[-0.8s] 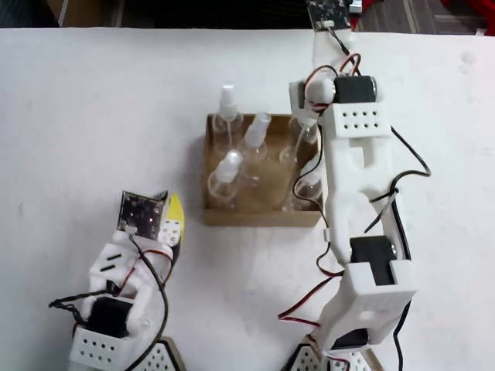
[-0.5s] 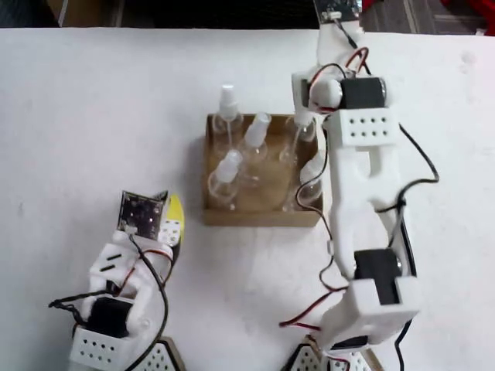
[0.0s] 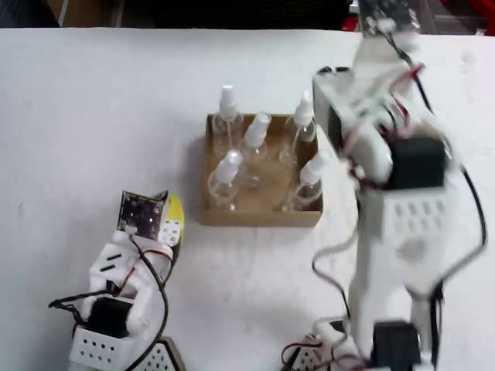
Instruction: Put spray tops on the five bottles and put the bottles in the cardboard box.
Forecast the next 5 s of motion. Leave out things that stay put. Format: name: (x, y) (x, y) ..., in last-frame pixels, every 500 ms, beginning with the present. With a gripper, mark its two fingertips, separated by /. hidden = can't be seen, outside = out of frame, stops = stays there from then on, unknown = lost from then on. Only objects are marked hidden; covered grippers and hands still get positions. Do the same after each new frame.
left gripper: (167, 191)/(175, 193) (125, 178)/(131, 179) (91, 175)/(100, 175) (104, 202)/(111, 202) (135, 219)/(142, 220) (137, 233)/(144, 234) (139, 247)/(146, 248) (141, 260)/(148, 262) stops
right gripper: (324, 70)/(340, 70) (342, 121)/(352, 121) (351, 180)/(360, 180) (344, 204)/(353, 204) (317, 198)/(323, 199) (315, 217)/(322, 218) (313, 237)/(320, 237) (311, 256)/(319, 256) stops

